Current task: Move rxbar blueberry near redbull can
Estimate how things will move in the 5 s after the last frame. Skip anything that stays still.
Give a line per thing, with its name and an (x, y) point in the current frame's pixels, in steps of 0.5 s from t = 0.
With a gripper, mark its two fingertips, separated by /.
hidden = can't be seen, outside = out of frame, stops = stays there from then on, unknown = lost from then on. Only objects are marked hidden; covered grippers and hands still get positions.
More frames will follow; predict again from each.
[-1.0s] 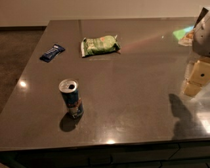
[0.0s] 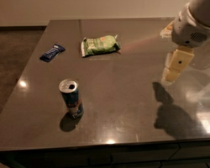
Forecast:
robot gripper: (166, 83)/(161, 34) (143, 73)/(140, 31) (126, 64)/(123, 28) (112, 63)/(110, 30) (97, 64)/(98, 33) (77, 64)/(82, 35) (63, 63)/(70, 35) (54, 63)/(63, 35) (46, 62)/(56, 37) (45, 64)/(55, 40) (44, 64)/(55, 41)

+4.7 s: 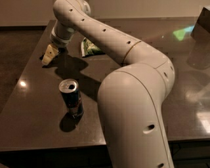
dark blue rxbar blueberry snack bar: (52, 53) (52, 53) (51, 53) (48, 54) (46, 55) (47, 56) (48, 58) (51, 62) (53, 65) (57, 72) (63, 82)
robot gripper: (45, 64)/(55, 40) (44, 63)/(55, 42) (46, 61)/(53, 44) (48, 58)/(50, 46) (50, 55)/(48, 49) (52, 56)/(49, 50) (53, 57)/(50, 51) (57, 61)/(54, 55) (60, 64)/(57, 58) (64, 70)/(61, 64) (68, 80)/(65, 74)

